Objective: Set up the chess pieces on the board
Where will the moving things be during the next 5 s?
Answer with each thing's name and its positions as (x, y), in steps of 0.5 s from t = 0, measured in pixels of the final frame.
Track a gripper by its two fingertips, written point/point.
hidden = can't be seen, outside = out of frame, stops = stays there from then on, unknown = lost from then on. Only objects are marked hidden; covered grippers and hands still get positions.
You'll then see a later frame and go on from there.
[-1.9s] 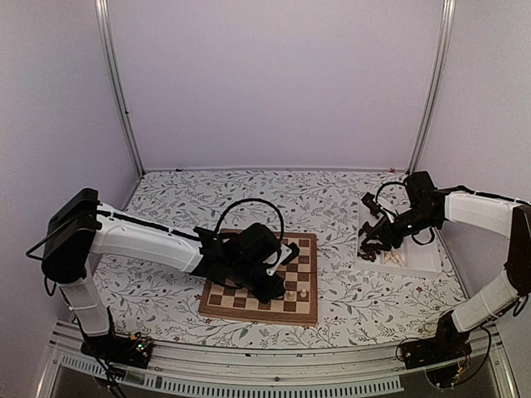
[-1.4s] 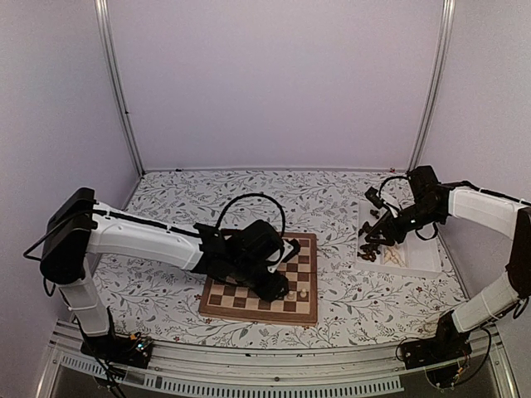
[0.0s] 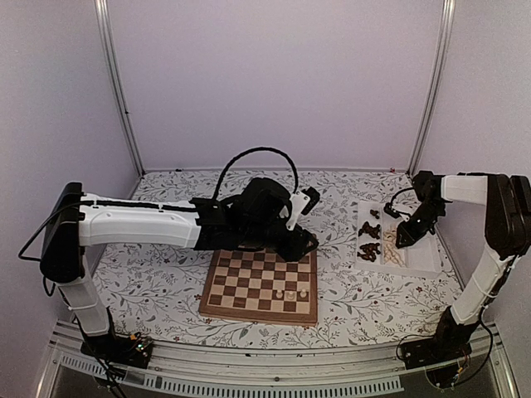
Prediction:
white chess rook: (391, 243) (391, 243) (391, 242) (391, 231) (380, 218) (371, 197) (367, 190) (364, 190) (359, 186) (316, 192) (275, 265)
robot's left gripper: (305, 235)/(317, 244) (305, 235)/(317, 244) (305, 236)/(318, 245) (318, 233)/(330, 242) (337, 229)/(350, 237) (355, 193)/(373, 203) (360, 189)/(376, 199) (363, 189)/(374, 194) (358, 192)/(362, 194) (309, 207)/(312, 208) (262, 286)/(265, 287)
robot's right gripper: (397, 247)/(402, 243) (394, 244)/(398, 241) (393, 245)/(396, 243) (396, 233)/(399, 231) (375, 211)/(375, 210) (368, 189)/(367, 190) (366, 186)/(365, 186) (366, 187)/(365, 187) (368, 186)/(365, 187) (377, 189)/(377, 184) (376, 212)/(377, 205)

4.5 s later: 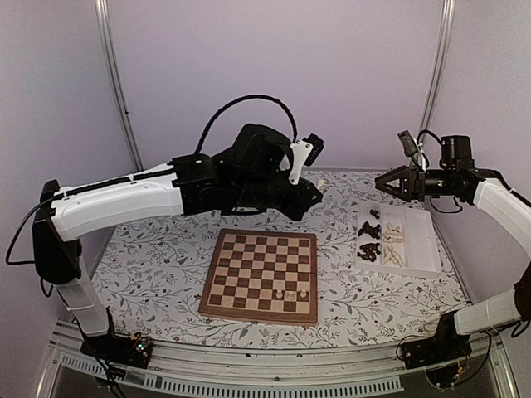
white chess rook: (320, 184) (277, 263) (262, 292) hidden (251, 294) hidden hidden hidden (216, 305) hidden hidden
robot's left gripper: (317, 196)/(320, 198) (263, 281)/(266, 282) (255, 307)/(258, 308) (248, 303)/(252, 303) (247, 293)/(259, 294) (240, 283)/(256, 293) (246, 286)/(255, 292) (248, 290)/(252, 293) (219, 299)/(222, 300) (211, 298)/(214, 299) (214, 294)/(217, 295)
robot's right gripper: (377, 185)/(377, 182) (376, 212)/(377, 204) (376, 216)/(377, 207) (377, 217)/(377, 208) stops

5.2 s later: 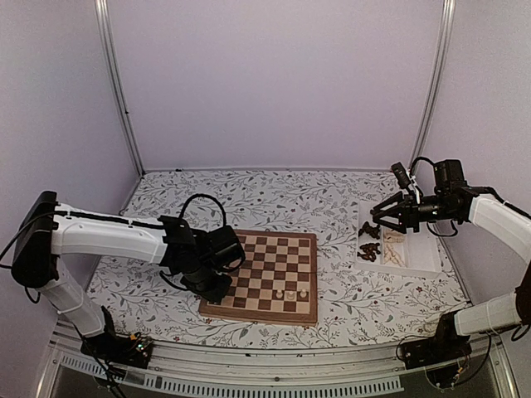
white chess queen: (396, 258) (396, 258) (396, 258) (396, 258) (396, 258) (398, 247) (395, 241) (387, 240) (382, 242) (380, 243) (373, 233)
white chess king: (390, 235) (390, 235) (390, 235) (390, 235) (390, 235) (389, 232) (384, 230) (378, 228) hidden hidden (377, 235)
robot's left gripper: (214, 293)/(219, 296) (225, 265)/(242, 272) (286, 232)/(301, 239) (291, 247)/(304, 255) (286, 250)/(299, 258) (291, 254)/(303, 261) (318, 221)/(331, 227) (355, 217)/(366, 219) (365, 223)/(374, 223) (371, 228)/(374, 228) (359, 225)/(362, 225)
robot's right gripper: (374, 219)/(375, 211) (376, 210)/(380, 203) (393, 242)/(398, 237) (397, 254)/(401, 250) (391, 254)/(395, 250) (390, 252)/(392, 251) (388, 224)/(389, 222) (380, 229)/(381, 227) (374, 234)/(374, 231) (372, 236)/(372, 234) (381, 239)/(382, 230)

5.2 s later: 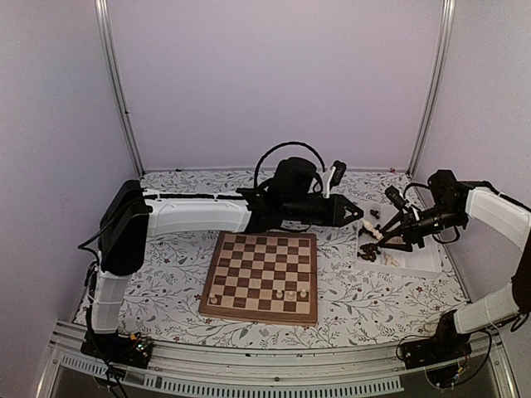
white chess queen: (368, 226) (368, 225) (346, 215) hidden hidden hidden hidden hidden hidden (251, 299) (251, 299)
white chess king: (377, 235) (376, 235) (373, 232) (371, 230) (369, 228) (368, 226) (368, 226) (368, 226) (367, 227) (350, 229) (331, 238)
robot's left gripper: (360, 214)/(362, 214) (361, 213)/(363, 213) (347, 211)/(350, 212) (299, 244)/(302, 247) (267, 289)/(270, 292) (264, 296)/(267, 299) (264, 296)/(267, 299) (255, 295)/(258, 297) (247, 292)/(258, 301) (262, 251)/(279, 261) (305, 246)/(318, 253)
robot's right gripper: (380, 245)/(381, 234) (375, 246)/(375, 243) (375, 246)/(375, 244) (372, 237)/(372, 236) (368, 238)/(369, 236) (368, 238)/(369, 236) (368, 238)/(369, 236) (367, 238)/(368, 236) (367, 238)/(368, 236) (354, 245)/(354, 242) (332, 247)/(332, 243)

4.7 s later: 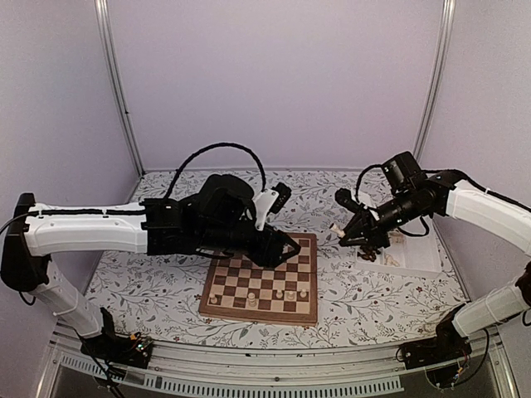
white chess king: (337, 231) (326, 245) (327, 249) (328, 250) (330, 237) (334, 221) (337, 207) (337, 206) (331, 205) (302, 245) (296, 270)
robot's left gripper: (284, 241)/(300, 250) (311, 243)/(323, 248) (320, 249)/(325, 251) (321, 245)/(324, 246) (311, 235)/(313, 235) (325, 211)/(326, 210) (327, 203)/(328, 202) (330, 203)/(332, 202) (318, 206)/(325, 204) (224, 198)/(236, 197) (210, 216)/(223, 215)
robot's right gripper: (340, 243)/(340, 240) (328, 257)/(328, 253) (327, 261)/(326, 257) (327, 262)/(326, 258) (356, 199)/(353, 188) (347, 209)/(338, 201) (342, 215)/(337, 208) (340, 213)/(338, 209) (338, 206)/(338, 203) (308, 249)/(308, 245) (302, 271)/(302, 267)

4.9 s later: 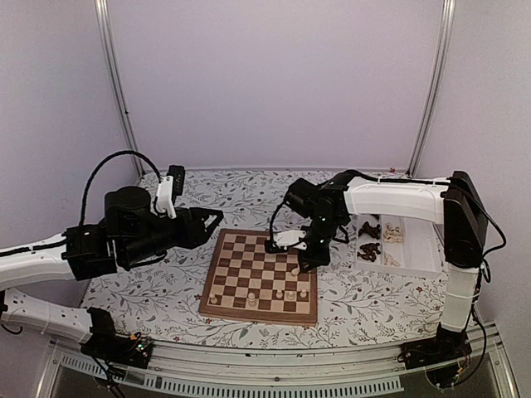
white chess king: (296, 270) (295, 271) (289, 271) (289, 271) hidden hidden (280, 266) (260, 289) (261, 301) stops
robot's left gripper: (208, 214)/(222, 213) (213, 221)/(227, 221) (224, 225)/(239, 227) (270, 239)/(284, 247) (287, 263)/(297, 270) (288, 268)/(294, 272) (283, 264)/(286, 266) (260, 284)/(262, 287) (263, 297)/(265, 299) (266, 297)/(269, 301) (270, 278)/(280, 290)
robot's right gripper: (302, 271)/(302, 267) (301, 274)/(301, 267) (307, 276)/(307, 263) (351, 239)/(355, 228) (351, 239)/(355, 229) (351, 239)/(355, 229) (350, 240)/(354, 230) (350, 240)/(354, 230) (350, 241)/(354, 231) (349, 242)/(353, 232) (352, 239)/(356, 230)

